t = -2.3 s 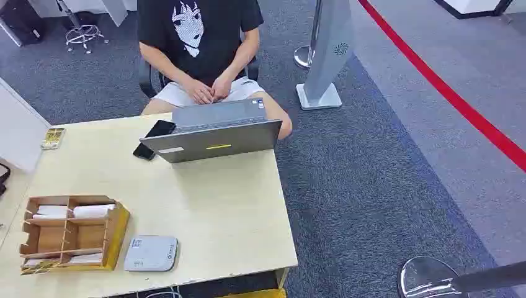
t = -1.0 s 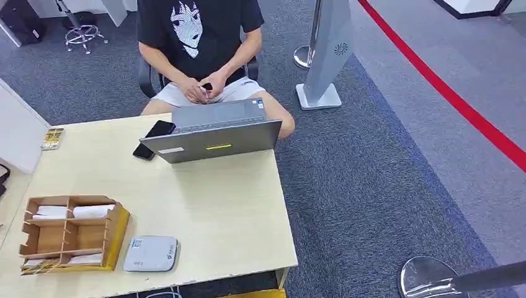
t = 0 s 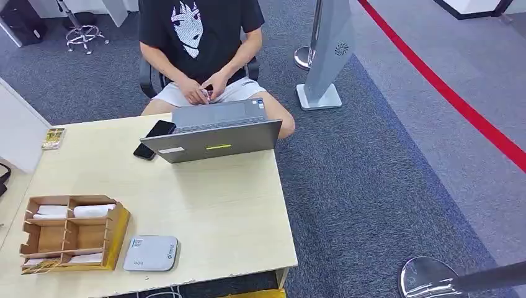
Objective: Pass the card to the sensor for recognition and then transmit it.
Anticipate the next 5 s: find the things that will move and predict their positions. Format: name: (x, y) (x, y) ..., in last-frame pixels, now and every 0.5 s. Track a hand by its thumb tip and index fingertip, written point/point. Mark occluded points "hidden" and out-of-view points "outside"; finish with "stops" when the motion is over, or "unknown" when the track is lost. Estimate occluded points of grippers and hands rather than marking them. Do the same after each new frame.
white ID card: (205, 94) (209, 91) (206, 86) (200, 85) (196, 86) (188, 85) (167, 82) (147, 79) hidden hidden hidden
human hand on the left: (204, 90)/(207, 100) (206, 84)/(205, 91) (204, 81)/(201, 86) (196, 80)/(193, 86) (192, 81)/(188, 87) (183, 80)/(180, 86) (162, 75)/(160, 81) (141, 70)/(140, 77) (93, 89)/(92, 97) (26, 123)/(26, 134) (0, 135)/(0, 146)
human hand on the right: (201, 86)/(210, 99) (208, 84)/(216, 99) (210, 83)/(214, 94) (208, 84)/(207, 93) (205, 86)/(203, 93) (206, 86)/(204, 93) (208, 85)/(206, 93) (210, 84)/(209, 92) (216, 87)/(216, 96) (224, 94)/(227, 102) (228, 96)/(231, 105)

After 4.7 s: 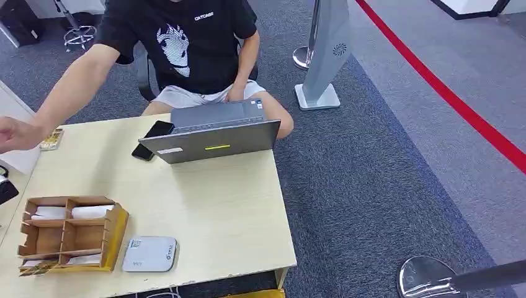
white ID card: hidden hidden (39, 211) (96, 237) (104, 244) (111, 249) (113, 244) (115, 239) (98, 226) (52, 200) (68, 173)
grey robot hand: outside outside (40, 212)/(39, 204) (88, 239)/(84, 231) (102, 246)/(98, 238) (113, 251)/(109, 242) (115, 245)/(112, 236) (118, 240)/(114, 231) (100, 227)/(96, 218) (53, 203)/(48, 193) (55, 212)/(45, 185)
human hand on the left: (0, 137)/(0, 148) (29, 126)/(28, 136) (152, 88)/(148, 95) (162, 86)/(164, 92) (98, 110)/(94, 118) (47, 134)/(37, 143) (47, 155)/(39, 167) (46, 177)/(40, 191) (42, 189)/(47, 202) (33, 184)/(61, 196) (60, 161)/(79, 171)
human hand on the right: (228, 96)/(231, 105) (225, 96)/(227, 104) (209, 90)/(211, 98) (199, 75)/(204, 81) (207, 86)/(211, 94) (214, 94)/(217, 105) (219, 95)/(222, 105) (224, 96)/(227, 106) (226, 97)/(228, 106) (221, 95)/(224, 105) (218, 93)/(222, 104)

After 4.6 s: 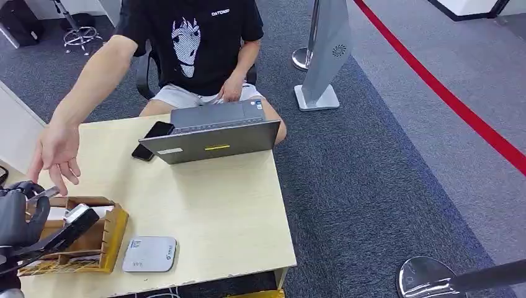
white ID card: (43, 195) (75, 167) (106, 139) (118, 133) stops
grey robot hand: (44, 198)/(38, 189) (58, 215)/(47, 184) (72, 231)/(56, 179) (78, 261)/(85, 205) (80, 287)/(92, 240) (77, 297)/(89, 259) (70, 297)/(80, 268) (61, 297)/(68, 271) (57, 297)/(63, 264) (61, 297)/(65, 257) (68, 291)/(71, 244)
human hand on the left: (31, 184)/(64, 195) (67, 155)/(83, 166) (102, 126)/(102, 136) (141, 132)/(131, 136) (142, 131)/(134, 135) (158, 120)/(152, 124) (182, 102)/(180, 107) (191, 93)/(191, 99) (182, 96)/(183, 104) stops
human hand on the right: (220, 95)/(224, 105) (218, 93)/(221, 104) (215, 92)/(219, 103) (207, 86)/(211, 99) (215, 84)/(219, 96) (217, 84)/(221, 96) (214, 86)/(217, 98) stops

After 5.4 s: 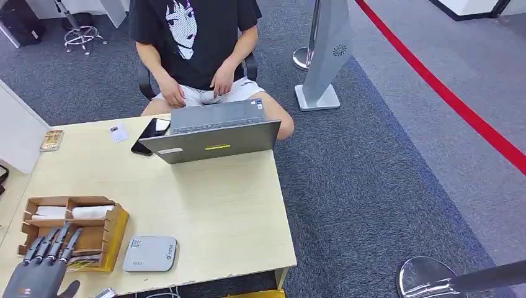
grey robot hand: (77, 282)/(81, 229) (85, 270)/(89, 254) (83, 268)/(86, 258) (93, 272)/(97, 240) (103, 276)/(108, 222) (92, 283)/(97, 231) (81, 291)/(86, 239) (71, 297)/(76, 248) (60, 295)/(54, 243) (63, 289)/(50, 237) (72, 283)/(60, 238)

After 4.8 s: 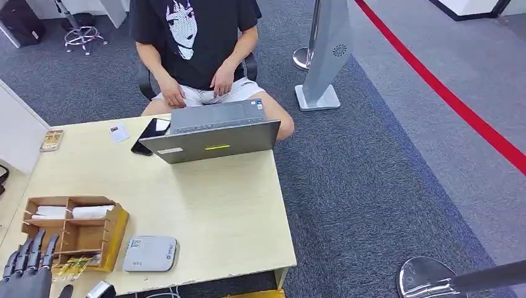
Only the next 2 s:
yellow printed card: (73, 268) (73, 268) (59, 252) (48, 240) hidden
grey robot hand: (70, 286)/(56, 235) (76, 279)/(66, 243) (57, 260)/(52, 239) (43, 244)/(40, 236) outside

